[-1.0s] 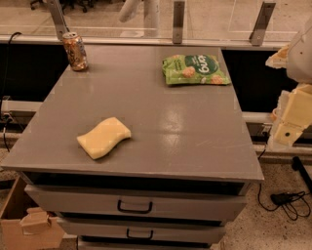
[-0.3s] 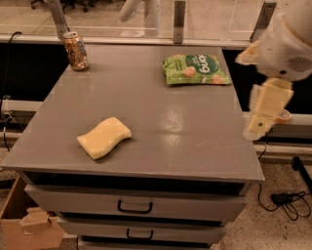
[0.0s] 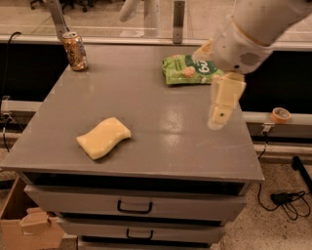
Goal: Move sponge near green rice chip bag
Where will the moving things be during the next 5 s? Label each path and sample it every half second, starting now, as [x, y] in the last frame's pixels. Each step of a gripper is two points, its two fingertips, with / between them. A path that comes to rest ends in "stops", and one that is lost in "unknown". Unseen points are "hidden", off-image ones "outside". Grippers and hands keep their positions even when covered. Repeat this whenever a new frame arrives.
yellow sponge: [104, 138] [104, 138] [104, 138] [104, 138] [104, 138] [103, 136] [115, 116] [114, 101] [115, 102] [143, 95] [175, 90]
robot gripper with yellowish fingers: [193, 57]/[214, 127] [145, 71]/[174, 134] [118, 89]/[148, 143] [102, 109]/[127, 153] [96, 119]/[115, 154] [98, 122]/[111, 147] [110, 104]/[121, 127] [110, 89]/[120, 112] [111, 90]/[121, 113] [138, 83]/[148, 106] [171, 77]/[179, 101]

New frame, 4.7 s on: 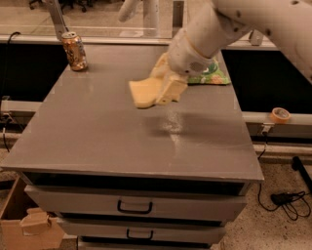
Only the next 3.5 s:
yellow sponge: [154, 92] [185, 88] [207, 84] [219, 82] [220, 85] [214, 88] stops
robot gripper with yellowish fingers: [150, 80]/[159, 103] [182, 76]/[188, 100] [205, 72]/[208, 95] [216, 71]/[219, 93] [218, 74]/[220, 96] [215, 68]/[212, 102] [222, 56]/[215, 105] [228, 50]/[220, 106]

